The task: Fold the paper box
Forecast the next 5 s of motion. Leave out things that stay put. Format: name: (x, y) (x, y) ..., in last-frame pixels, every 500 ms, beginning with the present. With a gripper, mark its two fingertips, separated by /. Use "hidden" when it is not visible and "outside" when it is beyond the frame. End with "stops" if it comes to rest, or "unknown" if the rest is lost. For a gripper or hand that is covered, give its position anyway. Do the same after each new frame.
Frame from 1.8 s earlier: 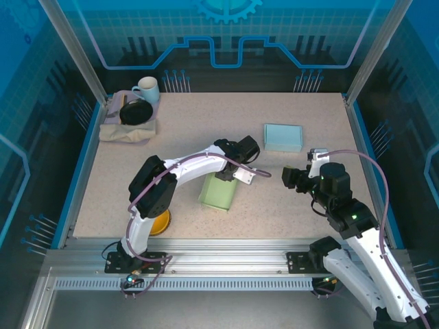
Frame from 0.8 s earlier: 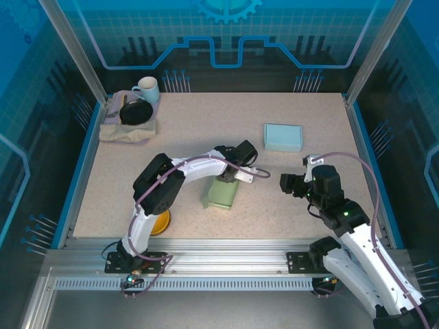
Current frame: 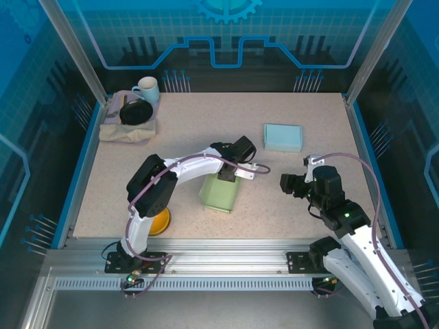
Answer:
green paper box: (221, 191) (220, 186) (219, 181) (229, 182) (237, 183) (241, 177) (240, 164) (233, 147) (227, 147) (222, 150) (210, 151)
robot's left gripper: (231, 164)/(228, 176) (230, 162)/(227, 177) (239, 150)/(239, 166) (244, 154)/(244, 169) (244, 148)/(245, 170) (246, 141)/(247, 162) (246, 136)/(253, 156) (241, 117)/(256, 136) (234, 113)/(254, 127) (216, 124)/(240, 125) (201, 119)/(225, 113)
robot's right gripper: (285, 175)/(304, 175) (285, 179)/(304, 179) (284, 180)/(303, 180) (284, 180)/(303, 180) (281, 184)/(300, 184) (281, 185)/(299, 184) (270, 180)/(287, 181) (259, 174)/(275, 172) (253, 170)/(270, 166) (246, 169)/(261, 165) (226, 165)/(240, 157)

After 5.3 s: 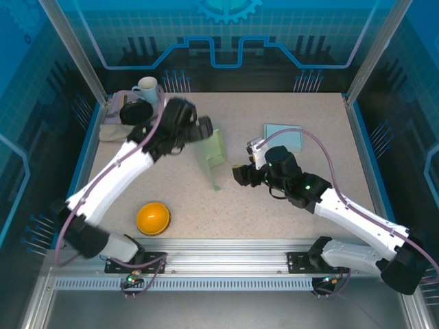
green paper box: (210, 151) (214, 151) (223, 152) (232, 154) (224, 180) (220, 189) (221, 186) (221, 186) (221, 186) (220, 186) (216, 188)
robot's left gripper: (180, 133)/(206, 126) (200, 173)/(225, 174) (204, 162)/(205, 162) (202, 152)/(203, 152) (214, 179)/(214, 180) (222, 150)/(224, 168) (176, 160)/(196, 171) (185, 167)/(203, 165) (190, 170)/(208, 163) (193, 174)/(208, 162) (194, 176)/(209, 163)
robot's right gripper: (235, 167)/(250, 159) (244, 177)/(259, 169) (249, 178)/(264, 170) (266, 172)/(283, 165) (277, 173)/(296, 167) (278, 179)/(297, 174) (262, 183)/(279, 177) (245, 183)/(260, 175) (237, 179)/(250, 171) (233, 178)/(242, 173) (227, 179)/(233, 176)

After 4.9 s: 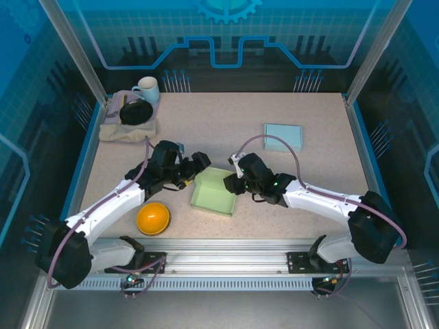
green paper box: (215, 191) (222, 173) (231, 176) (232, 178) (230, 180) (230, 180) (230, 180) (229, 178) stops
robot's left gripper: (195, 176)/(209, 163) (189, 169)/(206, 159) (182, 152)/(202, 151) (193, 148)/(209, 152) (197, 156)/(212, 158) (192, 159)/(208, 160) (191, 165)/(207, 165) (193, 166)/(208, 166) (197, 166)/(212, 165) (204, 165)/(218, 162) (207, 171)/(222, 168)
robot's right gripper: (227, 180)/(234, 176) (235, 166)/(237, 164) (243, 167)/(244, 164) (247, 162)/(248, 159) (248, 168)/(254, 154) (258, 173)/(270, 163) (254, 175)/(264, 166) (253, 170)/(253, 169) (249, 170)/(249, 170) (246, 166)/(247, 166) (246, 162)/(246, 162)

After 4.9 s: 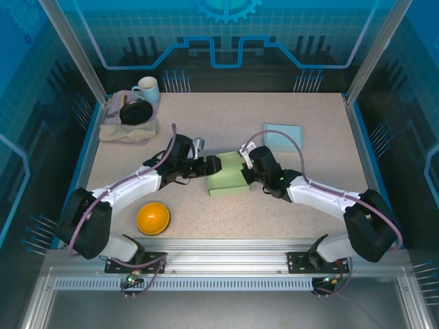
green paper box: (227, 174) (226, 179) (226, 177) (228, 171) (230, 171) (232, 167) (232, 168) (230, 172) (228, 179) (227, 187) (227, 195)
robot's left gripper: (207, 169)/(221, 166) (208, 179)/(223, 177) (202, 180)/(218, 179) (190, 159)/(208, 159) (196, 151)/(213, 140) (204, 161)/(223, 148) (209, 163)/(226, 148) (210, 166)/(227, 150) (207, 172)/(225, 158) (206, 177)/(224, 164) (206, 190)/(224, 178)
robot's right gripper: (247, 162)/(247, 162) (245, 169)/(245, 169) (249, 171)/(249, 171) (254, 160)/(254, 160) (250, 159)/(250, 159) (252, 153)/(252, 153) (252, 155)/(252, 155) (250, 160)/(250, 160) (248, 168)/(248, 168) (246, 174)/(246, 174) (248, 186)/(248, 186)

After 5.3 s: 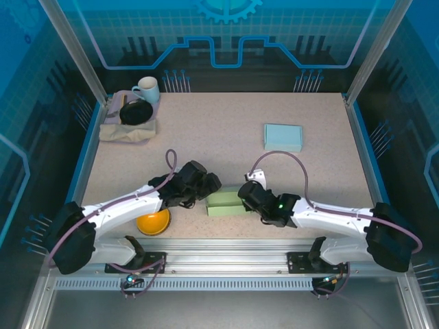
green paper box: (227, 201) (230, 202) (231, 202) (231, 202) (231, 203) (230, 199) (230, 195) (232, 191) stops
robot's left gripper: (197, 196)/(216, 185) (196, 201)/(215, 190) (194, 203)/(214, 192) (193, 204)/(214, 194) (195, 206)/(215, 196) (205, 192)/(223, 183) (205, 185)/(227, 177) (207, 189)/(229, 181) (208, 195)/(230, 187) stops
robot's right gripper: (246, 192)/(254, 190) (250, 202)/(264, 198) (259, 206)/(276, 202) (252, 198)/(273, 191) (243, 197)/(262, 191) (241, 195)/(259, 190) (243, 185)/(260, 182) stops

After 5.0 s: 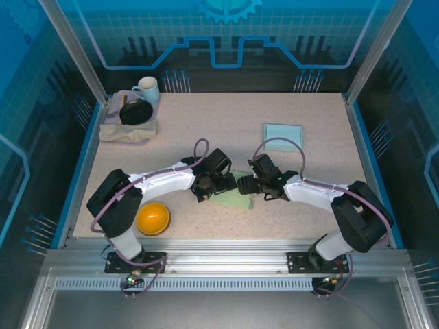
robot's right gripper: (243, 185)/(260, 182) (243, 184)/(260, 181) (247, 185)/(265, 183) (249, 189)/(266, 187) (250, 191)/(266, 189) (253, 188)/(268, 188) (251, 197)/(265, 199) (247, 199)/(256, 201) (249, 200)/(256, 201) (248, 203)/(258, 204) (247, 204)/(255, 204)

